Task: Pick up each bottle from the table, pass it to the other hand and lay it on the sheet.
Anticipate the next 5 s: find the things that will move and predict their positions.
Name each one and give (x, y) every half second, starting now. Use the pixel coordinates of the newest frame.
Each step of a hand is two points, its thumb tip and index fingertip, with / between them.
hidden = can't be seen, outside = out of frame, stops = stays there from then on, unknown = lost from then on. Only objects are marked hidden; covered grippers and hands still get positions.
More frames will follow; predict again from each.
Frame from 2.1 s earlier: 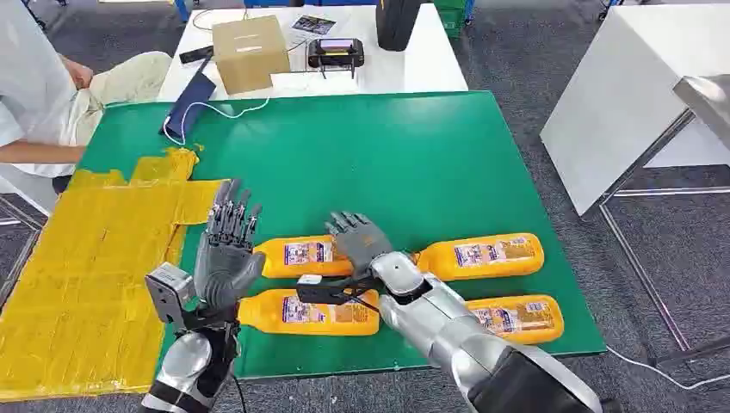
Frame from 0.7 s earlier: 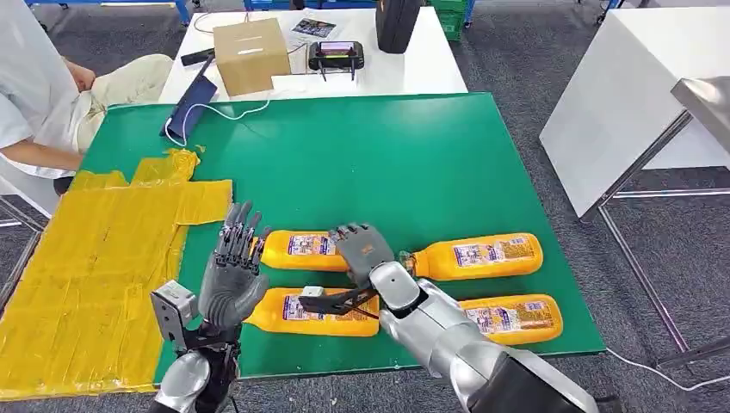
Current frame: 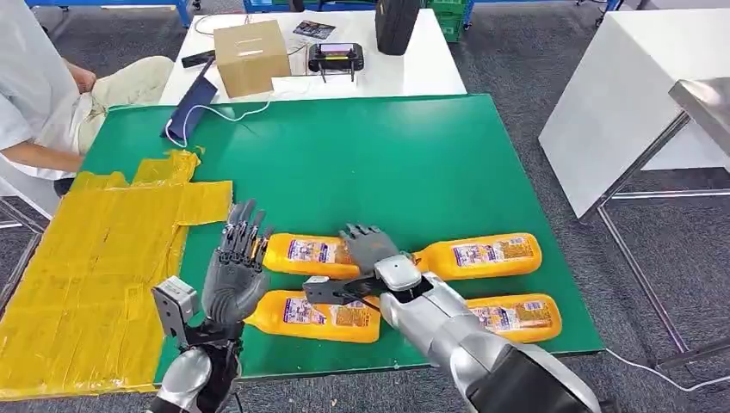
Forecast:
orange detergent bottle: (316, 257) (318, 261) (327, 244) (335, 227) (363, 196) (330, 219) (275, 264) (261, 277) (232, 290) (227, 293) (218, 285)
left robot hand: (266, 277)/(270, 230) (270, 275)/(275, 227) (272, 285)/(275, 233) (274, 294)/(276, 240) (275, 296)/(274, 240) (272, 297)/(268, 241) (266, 299)/(258, 243) (253, 297)/(242, 229) (258, 300)/(253, 245) (254, 298)/(257, 262) (258, 291)/(250, 253)
right robot hand: (346, 281)/(341, 233) (348, 284)/(342, 237) (358, 277)/(361, 232) (367, 270)/(380, 226) (377, 258)/(407, 210) (358, 277)/(378, 223) (327, 309)/(323, 249) (313, 321)/(307, 259) (293, 327)/(289, 266) (290, 329)/(285, 268) (287, 346)/(290, 266)

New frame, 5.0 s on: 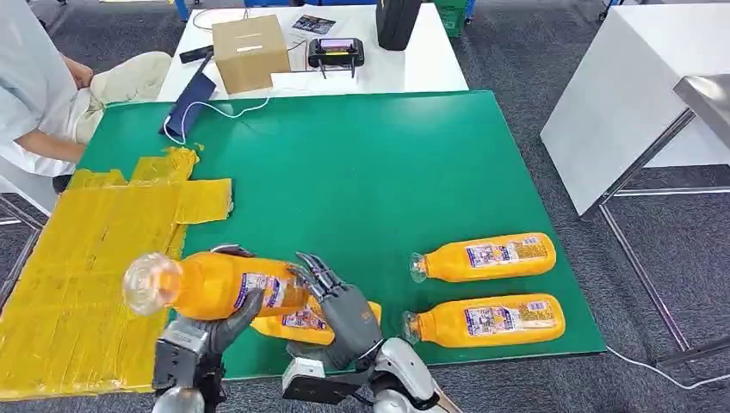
orange detergent bottle: (218, 285) (173, 180) (175, 187) (161, 232) (170, 239) (175, 243) (175, 248) (173, 243) (151, 214) (59, 156) (86, 127)
orange detergent bottle: (305, 317) (305, 317) (305, 317) (305, 317) (305, 317) (305, 317) (304, 317) (304, 313) (310, 304) (318, 292) (322, 286)
left robot hand: (258, 291)/(250, 253) (196, 208)/(188, 148) (192, 212)/(201, 165) (186, 241)/(182, 209) (192, 247)/(192, 207) (204, 252)/(203, 199) (231, 258)/(214, 190) (253, 249)/(202, 183) (254, 251)/(190, 183) (256, 254)/(192, 186) (262, 258)/(203, 190)
right robot hand: (287, 346)/(290, 266) (299, 326)/(321, 230) (294, 330)/(313, 232) (294, 329)/(309, 233) (294, 326)/(302, 236) (299, 329)/(298, 245) (310, 342)/(296, 269) (324, 349)/(305, 290) (330, 334)/(316, 274) (346, 322)/(337, 267) (353, 313)/(346, 262)
human hand (person's right) on the left: outside outside outside outside outside outside (94, 139)/(97, 152) (111, 188)/(111, 208) (116, 206)/(116, 226) (64, 184)/(82, 203) (79, 147)/(99, 166)

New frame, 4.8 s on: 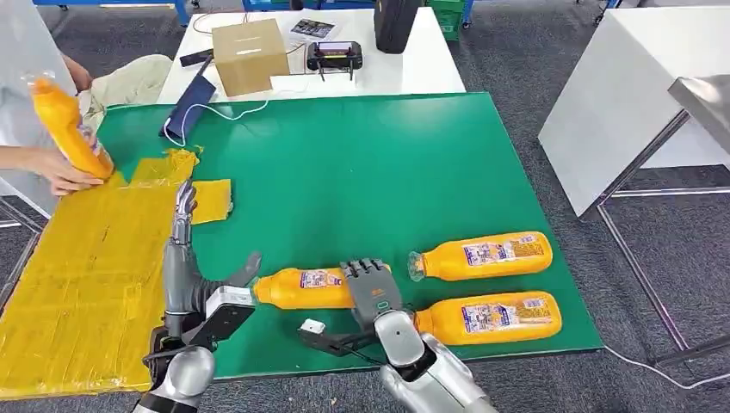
orange detergent bottle: (71, 130) (109, 122) (130, 116) stops
orange detergent bottle: (319, 289) (326, 282) (338, 260) (359, 239) (365, 233) (306, 262) (257, 284) (248, 283) (243, 283) (225, 297) (216, 282)
left robot hand: (257, 253)/(194, 187) (269, 264)/(217, 194) (289, 283)/(251, 207) (303, 298)/(274, 222) (305, 307)/(284, 230) (299, 310)/(289, 230) (291, 309)/(287, 230) (283, 307)/(279, 230) (278, 305)/(274, 254) (262, 316)/(258, 265) (252, 298)/(242, 251)
right robot hand: (350, 314)/(342, 264) (357, 312)/(353, 261) (368, 297)/(371, 244) (383, 283)/(399, 222) (386, 278)/(408, 217) (341, 302)/(350, 239) (305, 320)/(303, 256) (298, 319)/(292, 256) (292, 319)/(285, 257) (286, 329)/(314, 243) (369, 277)/(438, 213)
human hand (person's right) on the left: (78, 161)/(103, 181) (80, 127)/(94, 144) (87, 122)/(90, 135) outside outside outside outside outside outside outside outside

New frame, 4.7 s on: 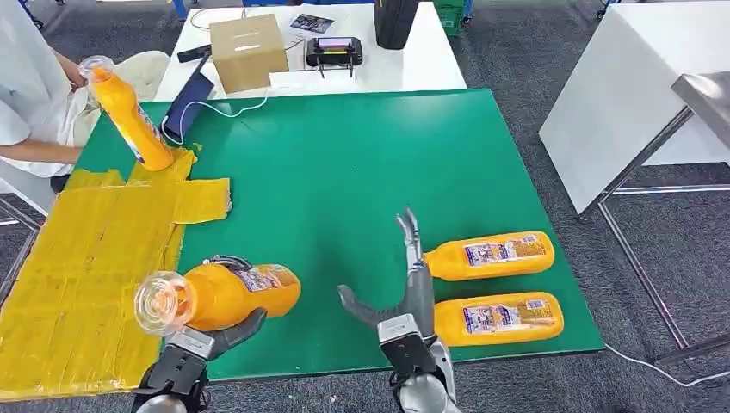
orange detergent bottle: (221, 297) (212, 272) (204, 248) (168, 244) (158, 241) (161, 233) stops
left robot hand: (263, 311)/(250, 264) (245, 289)/(237, 243) (226, 266)/(225, 223) (190, 260)/(185, 217) (189, 261)/(179, 213) (206, 261)/(189, 204) (218, 260)/(200, 202) (249, 240)/(197, 176) (255, 265)/(201, 198) (272, 277)/(221, 201) (278, 275)/(229, 200)
right robot hand: (340, 289)/(399, 217) (389, 270)/(465, 210) (437, 251)/(530, 203) (438, 247)/(534, 199) (427, 250)/(520, 193) (415, 253)/(504, 186) (415, 254)/(501, 188) (413, 274)/(422, 205) (468, 279)/(475, 213) (479, 276)/(491, 215) (481, 273)/(491, 219)

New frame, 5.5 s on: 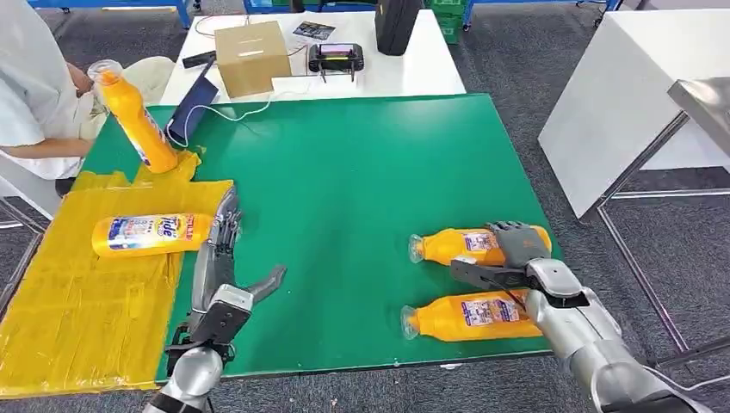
orange detergent bottle: (164, 234) (161, 233) (161, 233) (161, 233) (154, 235) (122, 248) (78, 215) (31, 170) (47, 138) (72, 122) (84, 121)
orange detergent bottle: (482, 245) (457, 228) (413, 230) (368, 231) (326, 235) (296, 243) (287, 253) (283, 264) (272, 263) (238, 253) (203, 246)
left robot hand: (284, 268)/(237, 196) (290, 278)/(244, 201) (297, 282)/(254, 202) (304, 286)/(264, 204) (310, 289)/(273, 208) (317, 293)/(277, 220) (314, 292)/(286, 226) (309, 290)/(297, 230) (299, 288)/(284, 232) (269, 274)/(251, 222) (239, 268)/(233, 218)
right robot hand: (484, 269)/(486, 225) (467, 254)/(469, 206) (417, 260)/(428, 210) (367, 266)/(388, 213) (323, 273)/(350, 219) (300, 287)/(322, 233) (298, 297)/(311, 239) (301, 306)/(306, 243) (305, 312)/(318, 244) (324, 321)/(356, 237) (347, 332)/(378, 243)
human hand (person's right) on the left: outside outside outside outside (86, 116)/(91, 131) (94, 196)/(76, 237) (67, 197)/(62, 232) (31, 178)/(48, 200) (55, 165)/(76, 186) (76, 148)/(93, 167) (84, 122)/(95, 137)

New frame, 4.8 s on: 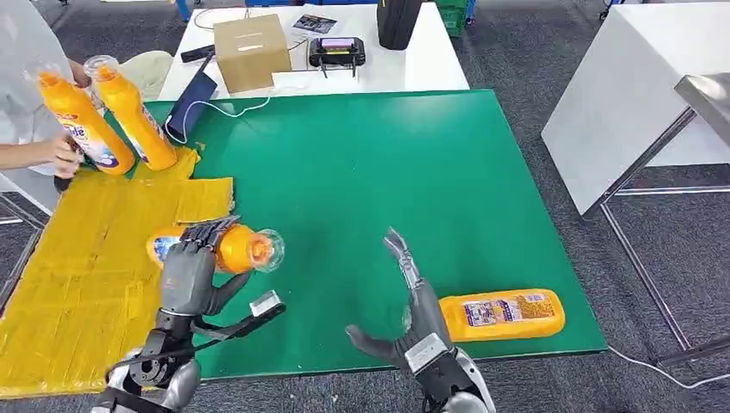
orange detergent bottle: (214, 249) (185, 241) (169, 233) (171, 238) (173, 250) stops
orange detergent bottle: (487, 316) (484, 315) (482, 314) (483, 314) (485, 313) (487, 306) (487, 302) (493, 285) (493, 278) (470, 227) (381, 247)
left robot hand: (250, 273)/(238, 218) (223, 261)/(224, 217) (206, 255)/(210, 213) (214, 264)/(200, 212) (230, 277)/(193, 217) (199, 280)/(153, 226) (189, 281)/(145, 225) (185, 281)/(144, 225) (187, 281)/(148, 222) (278, 319)/(258, 237) (292, 318)/(273, 235)
right robot hand: (348, 330)/(384, 240) (346, 335)/(367, 247) (351, 337)/(361, 253) (377, 329)/(380, 251) (436, 334)/(434, 264) (482, 334)/(483, 267) (491, 329)/(494, 264) (503, 315)/(508, 265) (504, 308)/(509, 260) (462, 270)/(498, 229) (390, 292)/(408, 241)
human hand (person's right) on the left: (73, 138)/(82, 157) (100, 98)/(115, 105) (146, 72)/(163, 69) (189, 68)/(203, 63) (181, 51)/(194, 55) (177, 54)/(194, 53) (175, 56)/(195, 53) (177, 58)/(200, 54) (177, 60)/(200, 55) (175, 56)/(198, 55) (177, 54)/(198, 59)

